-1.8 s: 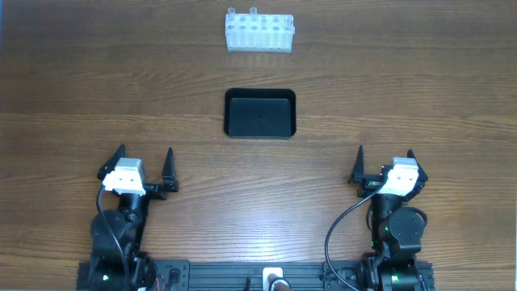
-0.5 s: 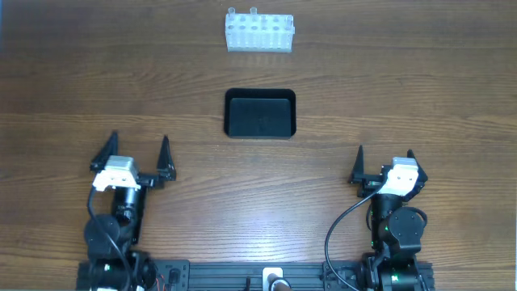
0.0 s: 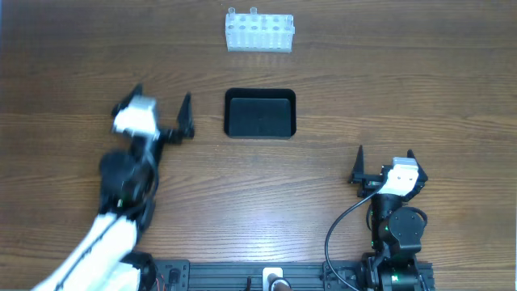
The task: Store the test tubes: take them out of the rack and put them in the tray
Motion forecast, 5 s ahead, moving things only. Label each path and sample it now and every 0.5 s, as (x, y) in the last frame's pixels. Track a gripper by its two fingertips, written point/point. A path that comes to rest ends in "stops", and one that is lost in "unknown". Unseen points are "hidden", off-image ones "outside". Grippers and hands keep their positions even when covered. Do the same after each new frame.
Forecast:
clear test tube: (232, 26) (232, 26) (232, 26) (232, 26) (232, 26) hidden hidden hidden hidden hidden (231, 59)
left gripper: (140, 83)/(188, 92) (162, 46)/(211, 52) (185, 8)/(234, 12) (210, 7)/(242, 9) (217, 9)/(241, 11) (223, 10)/(239, 12) (228, 11)/(239, 13) (230, 14)/(241, 15) (231, 13)/(241, 14) (230, 5)/(239, 5) (228, 25)/(237, 26)

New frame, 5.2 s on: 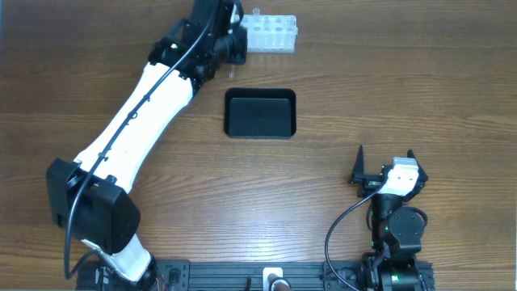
clear test tube: (231, 59) (234, 82) (238, 105) (237, 113) stops
left gripper: (227, 42)/(236, 43) (231, 67)/(239, 67) (234, 91)/(242, 92) (234, 99)/(242, 100) (233, 101)/(242, 102) (233, 87)/(245, 88) (234, 50)/(253, 51) (232, 15)/(253, 15) (234, 9)/(255, 11) (240, 14)/(259, 16) (243, 13)/(260, 15)

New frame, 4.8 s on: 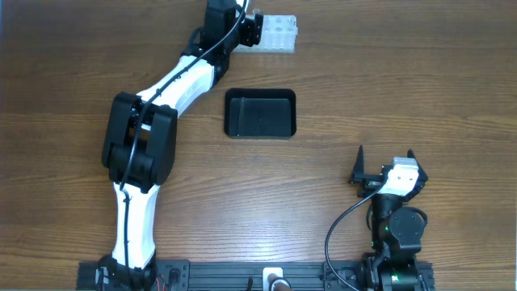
clear test tube: (256, 27) (256, 27) (256, 27) (256, 27) (256, 27) (256, 25) (257, 23) hidden (254, 99) (253, 106) (251, 112)
left gripper: (242, 12)/(260, 14) (245, 14)/(261, 16) (248, 11)/(261, 13) (251, 12)/(261, 14) (252, 13)/(261, 15) (252, 12)/(261, 14) (247, 7)/(256, 9) (239, 16)/(249, 18) (252, 85)/(261, 86) (251, 93)/(260, 94) (249, 99)/(258, 100)

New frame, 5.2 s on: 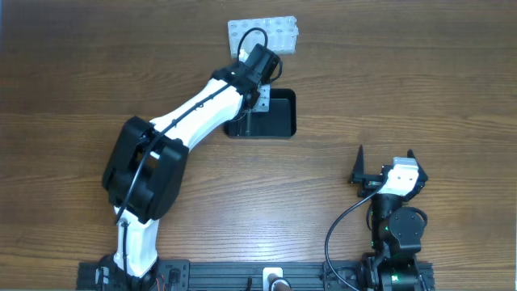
left gripper: (248, 101)/(257, 102) (246, 103)/(259, 104) (238, 57)/(268, 59) (121, 11)/(178, 14) (118, 107)/(171, 111) (120, 132)/(170, 136) (131, 142)/(177, 148) stops
right gripper: (361, 145)/(410, 149) (361, 145)/(410, 149) (361, 145)/(410, 149) (361, 145)/(410, 149) (361, 145)/(410, 149) (361, 145)/(410, 149) (361, 145)/(410, 149) (361, 145)/(410, 149) (361, 145)/(410, 149) (361, 144)/(410, 147) (357, 128)/(408, 131)

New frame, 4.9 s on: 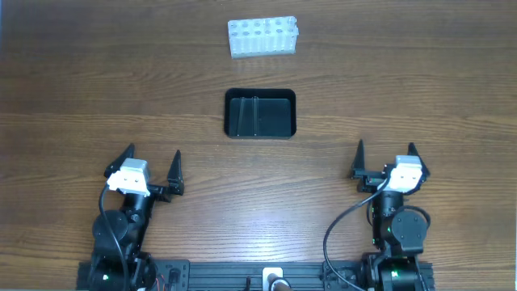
clear test tube: (267, 36) (267, 36) (267, 36) hidden hidden hidden hidden hidden hidden hidden (276, 99)
right gripper: (361, 139)/(411, 142) (329, 90)/(384, 91) (260, 59)/(313, 57) (242, 29)/(287, 26) (249, 27)/(281, 24) (255, 25)/(276, 23) (263, 20)/(277, 18) (274, 11)/(285, 10) (284, 2)/(294, 2) (289, 40)/(298, 40) (274, 85)/(282, 86)

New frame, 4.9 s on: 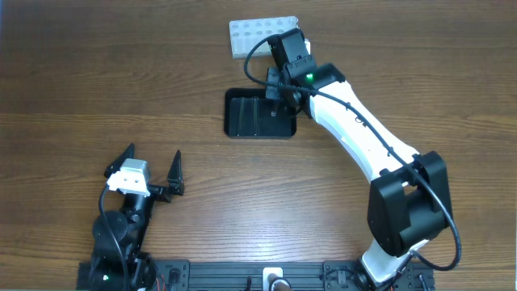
clear test tube: (277, 98) (271, 102) (269, 107) (267, 112) (265, 116) stops
right gripper: (275, 84)/(284, 85) (269, 89)/(278, 91) (263, 84)/(281, 86) (257, 78)/(284, 81) (250, 73)/(288, 76) (260, 55)/(301, 56) (269, 37)/(314, 36) (278, 23)/(323, 20) (285, 23)/(314, 21) (291, 24)/(305, 23) (292, 24)/(303, 23)

